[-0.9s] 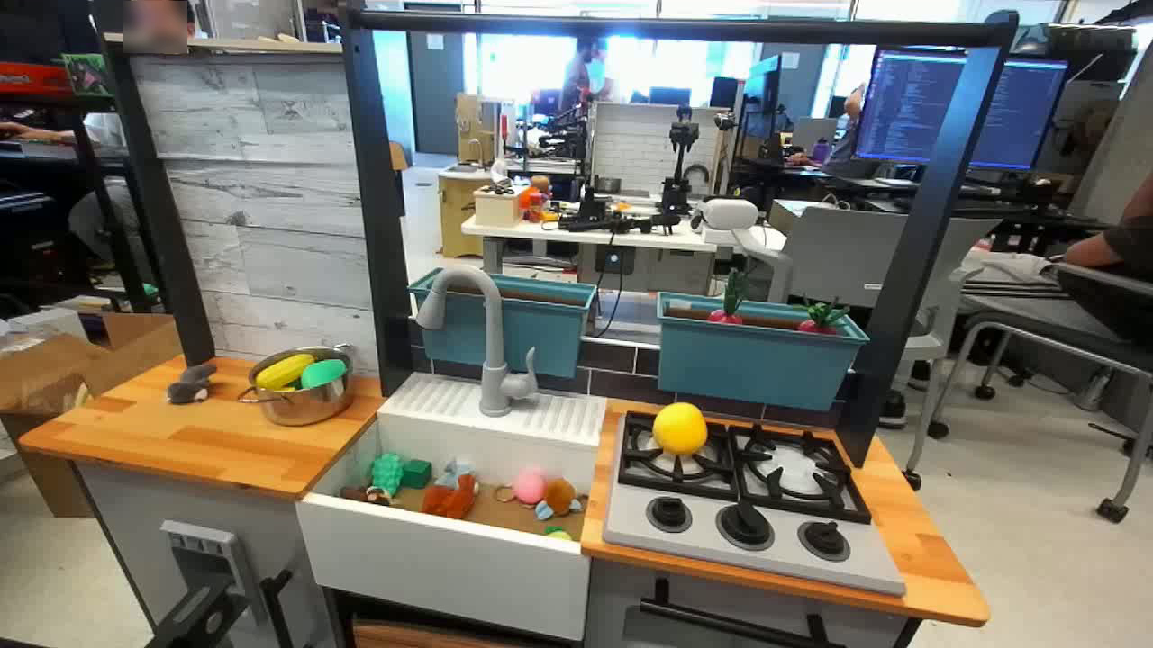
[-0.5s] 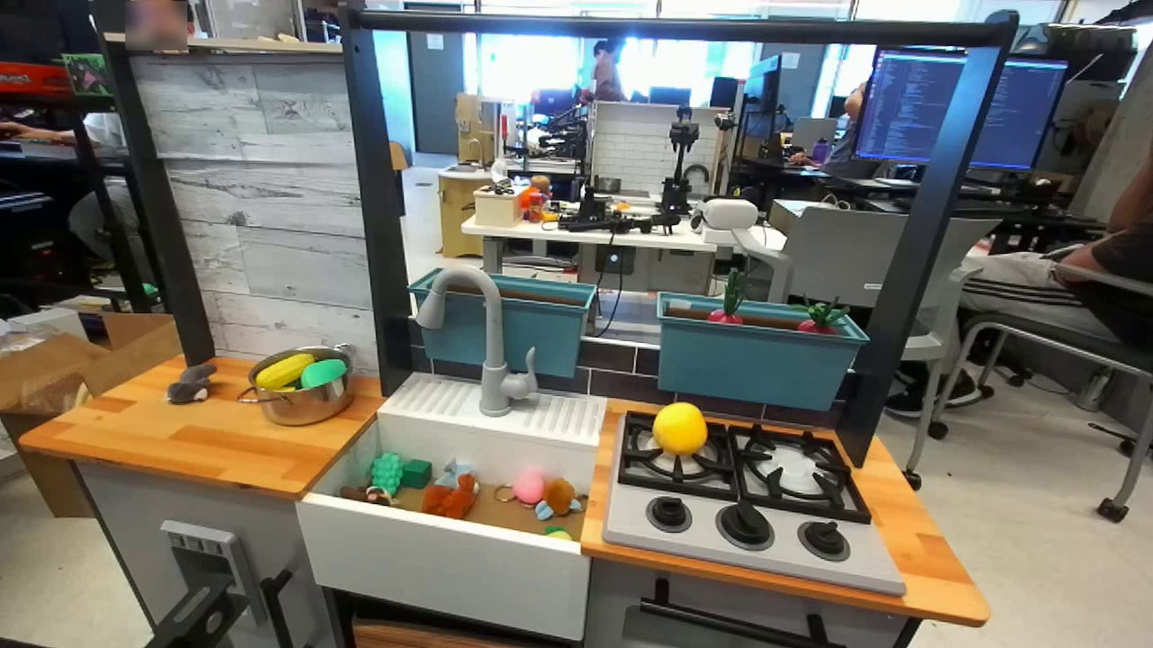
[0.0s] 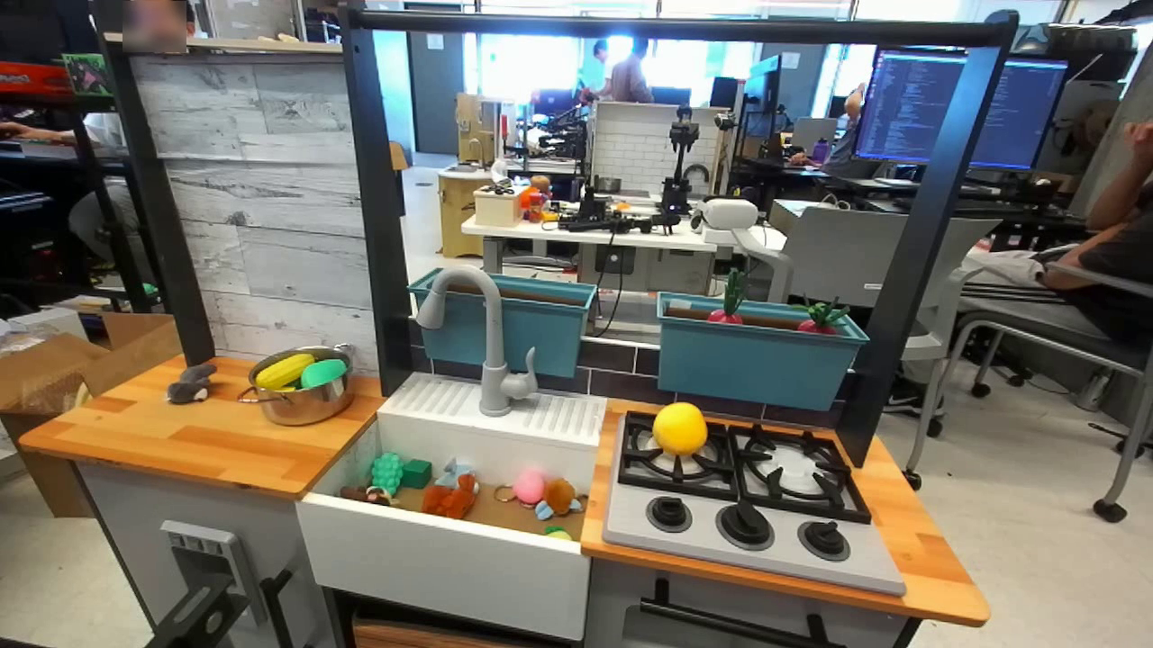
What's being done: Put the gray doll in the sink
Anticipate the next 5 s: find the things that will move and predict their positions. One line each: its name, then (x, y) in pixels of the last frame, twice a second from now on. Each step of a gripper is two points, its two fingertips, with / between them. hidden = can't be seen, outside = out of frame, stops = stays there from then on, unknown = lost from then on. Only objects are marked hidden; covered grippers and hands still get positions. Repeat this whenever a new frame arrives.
gripper: outside outside outside (43, 330)/outside (99, 384)/(26, 362) (139, 386)/(81, 372) (189, 369)/(143, 364) (220, 367)/(183, 371) (202, 410)/(180, 412) (191, 420)/(188, 420) (204, 376)/(201, 376)

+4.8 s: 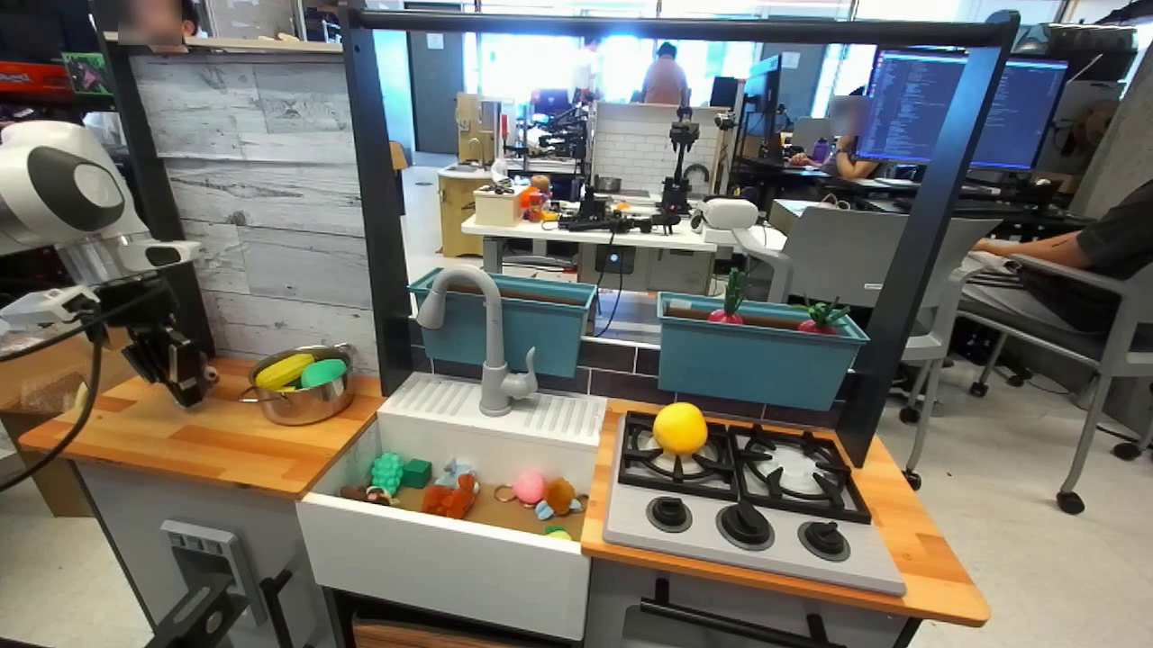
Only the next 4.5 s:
gray plush doll: (193, 383) (220, 338) (230, 345) (234, 342) (270, 401) (316, 477) (362, 456) (406, 434) (407, 490) (407, 490)
gripper: (195, 403)/(192, 403) (224, 344)/(222, 344) (230, 364)/(228, 364) (234, 358)/(232, 359) (226, 431)/(225, 431) (292, 512)/(294, 512) (361, 517)/(365, 517) (392, 460)/(396, 458) (362, 477)/(380, 461) (362, 478)/(380, 462)

